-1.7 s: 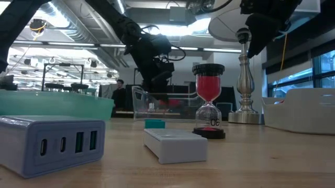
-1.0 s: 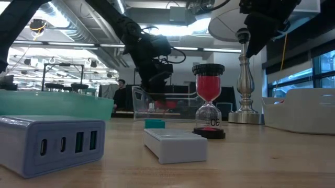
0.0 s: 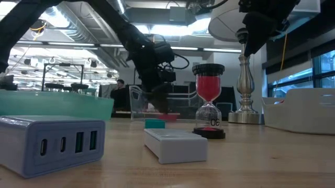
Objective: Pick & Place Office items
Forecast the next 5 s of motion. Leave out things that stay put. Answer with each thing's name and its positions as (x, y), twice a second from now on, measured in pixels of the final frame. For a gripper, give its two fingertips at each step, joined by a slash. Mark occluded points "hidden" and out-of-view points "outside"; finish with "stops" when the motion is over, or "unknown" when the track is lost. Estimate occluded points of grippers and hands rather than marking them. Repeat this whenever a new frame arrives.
teal block: (155, 124) (155, 124) (155, 124) (155, 124) (154, 121) (152, 118) (154, 123) (162, 79) (172, 76) (168, 100) (166, 111)
robot's left gripper: (162, 112)/(166, 113) (164, 78)/(162, 73) (160, 91)/(144, 91) (163, 114)/(143, 116) (166, 113)/(146, 114) (160, 131)/(139, 132) (157, 129)/(142, 130) (162, 82)/(152, 82) (177, 73)/(176, 73) (169, 109)/(170, 109) (164, 113)/(165, 114)
robot's right gripper: (245, 56)/(252, 53) (245, 56)/(252, 53) (245, 56)/(252, 53) (243, 55)/(250, 53) (242, 55)/(250, 53) (240, 54)/(248, 52) (240, 53)/(248, 52) (241, 54)/(248, 52) (240, 54)/(247, 51) (239, 52)/(245, 49) (239, 52)/(245, 48)

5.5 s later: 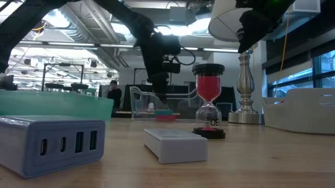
hourglass with red sand: (209, 101) (209, 101) (209, 101) (209, 101) (209, 101) (209, 101) (209, 101) (209, 101) (193, 93) (169, 88) (130, 96)
robot's left gripper: (163, 103)/(164, 104) (166, 83)/(167, 80) (141, 54)/(140, 50) (120, 67)/(118, 64) (153, 46)/(148, 34) (159, 57)/(155, 49) (157, 58)/(153, 52) (150, 66)/(146, 61) (150, 66)/(148, 62) (118, 55)/(123, 51) (105, 43)/(113, 36)
robot's right gripper: (239, 52)/(245, 49) (240, 56)/(247, 52) (243, 68)/(250, 64) (223, 58)/(228, 60) (217, 59)/(220, 63) (233, 67)/(223, 71) (220, 49)/(206, 62) (210, 70)/(195, 79) (204, 79)/(197, 83) (167, 63)/(168, 72) (127, 81)/(133, 83)

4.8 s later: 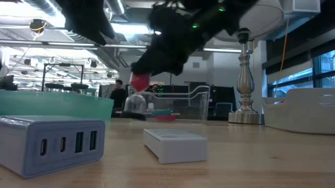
hourglass with red sand: (138, 92) (118, 101) (118, 101) (118, 101) (118, 101) (118, 101) (118, 101) (118, 101) (118, 101) (126, 80) (94, 69)
robot's left gripper: (106, 45)/(113, 39) (104, 43)/(112, 37) (104, 44)/(111, 37) (101, 49)/(107, 44) (108, 52)/(103, 42) (121, 52)/(120, 41) (133, 64)/(130, 60) (133, 80)/(132, 82) (127, 88)/(126, 88) (134, 72)/(137, 67) (98, 57)/(105, 54)
robot's right gripper: (135, 71)/(139, 77) (111, 83)/(119, 85) (108, 84)/(119, 87) (128, 67)/(136, 72) (177, 72)/(181, 65) (218, 76)/(222, 68) (227, 78)/(234, 73) (225, 77)/(232, 73) stops

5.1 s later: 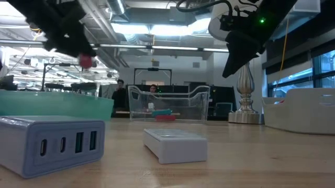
hourglass with red sand: (85, 68) (52, 85) (50, 93) (48, 99) stops
robot's left gripper: (90, 60)/(96, 57) (59, 75)/(66, 75) (55, 82)/(65, 83) (51, 86)/(62, 90) (54, 80)/(66, 83) (72, 59)/(82, 61) (100, 47)/(109, 45) (125, 39)/(131, 35) (130, 50)/(137, 48) stops
robot's right gripper: (223, 76)/(231, 73) (223, 76)/(231, 73) (223, 76)/(231, 73) (223, 76)/(230, 73) (223, 76)/(230, 73) (222, 76)/(231, 74) (231, 53)/(229, 66) outside outside outside outside

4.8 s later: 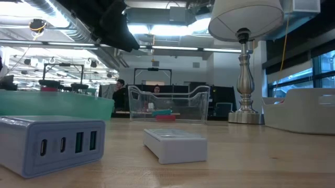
hourglass with white sand: hidden hidden hidden (268, 85) (198, 93) (177, 103) (175, 104) (172, 104) stops
robot's left gripper: (132, 51)/(139, 49) (132, 51)/(139, 49) (132, 49)/(138, 48) (130, 36)/(136, 32) (124, 21)/(128, 12) (120, 17)/(122, 7) (119, 19)/(121, 10) (118, 19)/(121, 11) (127, 33)/(128, 29) (160, 51)/(167, 45) (174, 72)/(180, 68)
robot's right gripper: outside outside outside (282, 61)/(285, 71) (207, 75)/(209, 79) (186, 85)/(187, 88) (182, 86)/(185, 89) (183, 67)/(186, 71) (217, 12)/(217, 23) (251, 27)/(250, 38) (269, 50)/(269, 57)

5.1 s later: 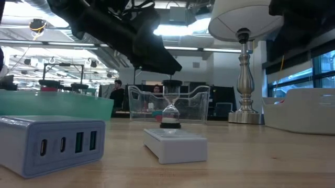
hourglass with white sand: (171, 104) (171, 104) (171, 104) (171, 104) (171, 104) (171, 104) (170, 98) (155, 70) (99, 62) (69, 84) (65, 96)
robot's left gripper: (174, 73)/(181, 70) (175, 80)/(181, 78) (175, 81)/(181, 79) (175, 82)/(181, 80) (174, 82)/(181, 81) (174, 90)/(182, 87) (176, 91)/(182, 86) (160, 60)/(167, 55) (98, 51)/(107, 48) (72, 73)/(83, 70) (71, 82)/(81, 79)
robot's right gripper: (270, 52)/(270, 60) (271, 62)/(273, 70) (282, 63)/(281, 74) stops

